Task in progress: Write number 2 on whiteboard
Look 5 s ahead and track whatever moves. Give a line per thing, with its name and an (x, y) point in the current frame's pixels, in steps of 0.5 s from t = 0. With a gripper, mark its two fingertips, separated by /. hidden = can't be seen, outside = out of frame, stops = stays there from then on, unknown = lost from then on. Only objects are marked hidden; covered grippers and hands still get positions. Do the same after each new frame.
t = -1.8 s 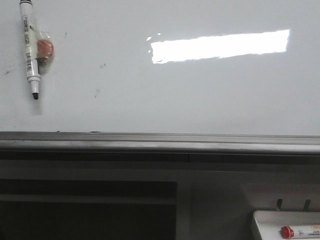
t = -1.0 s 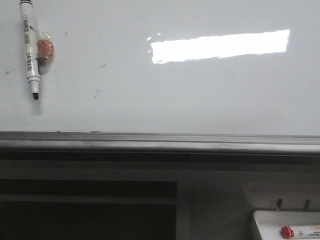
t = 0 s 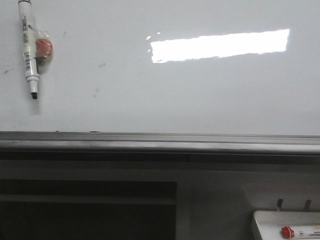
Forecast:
white marker with black tip and taped red magnet: (31, 49) (31, 49) (31, 49) (46, 29) (62, 8) (42, 3) hidden hidden (88, 4) (85, 25) (82, 46)
black robot gripper: outside outside (38, 59)/(24, 63) (61, 33)/(46, 32) (84, 6)/(68, 1) outside outside outside outside outside outside

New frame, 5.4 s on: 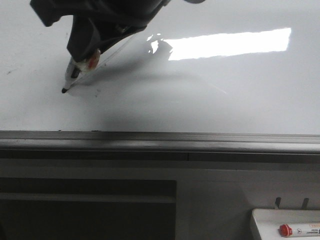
white marker with black tip and taped red magnet: (79, 64) (207, 46) (309, 32) hidden hidden hidden hidden hidden hidden (16, 2) (18, 2)
black robot gripper: (77, 58)/(92, 55) (210, 33)/(218, 36) (317, 12)/(319, 20) outside outside outside outside outside (8, 11)/(2, 10) outside outside

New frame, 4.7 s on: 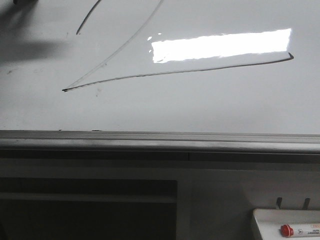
white marker with black tip and taped red magnet: (16, 2) (20, 2) (22, 3) stops

